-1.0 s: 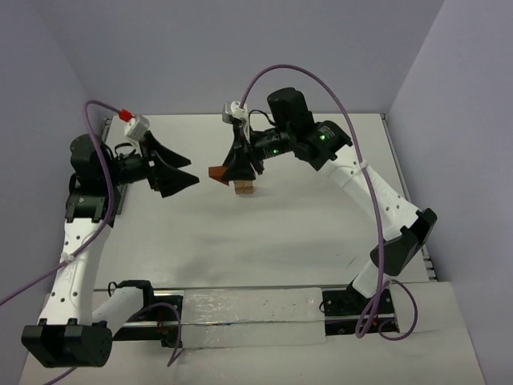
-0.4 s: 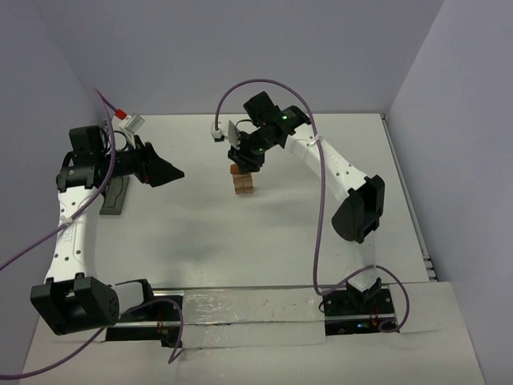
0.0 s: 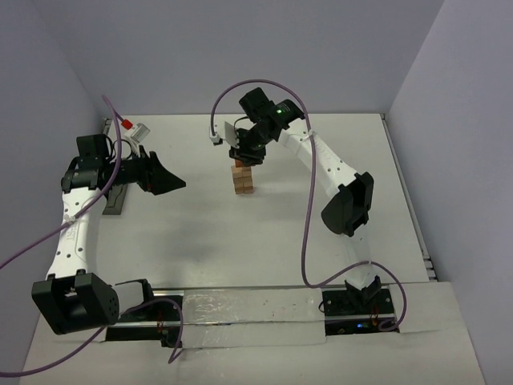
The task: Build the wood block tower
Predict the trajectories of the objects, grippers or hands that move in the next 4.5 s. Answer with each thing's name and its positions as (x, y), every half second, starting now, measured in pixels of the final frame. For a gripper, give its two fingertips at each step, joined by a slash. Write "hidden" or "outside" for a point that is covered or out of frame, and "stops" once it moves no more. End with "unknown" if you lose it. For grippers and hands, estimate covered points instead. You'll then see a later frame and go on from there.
robot's left gripper: (174, 175)/(185, 182) (175, 176)/(186, 183) (175, 177)/(186, 183) (175, 177)/(186, 184) (175, 177)/(186, 184) (175, 177)/(186, 184) (175, 177)/(186, 184) (174, 177)/(185, 184) (162, 177)/(182, 181) (165, 179)/(188, 183)
robot's right gripper: (245, 166)/(245, 156) (244, 166)/(243, 157) (243, 169)/(242, 160) (241, 168)/(241, 159) (241, 168)/(240, 159) (240, 170)/(240, 161) (240, 172)/(239, 160) (236, 175)/(235, 156) (260, 146)/(274, 121) (301, 183)/(326, 177)

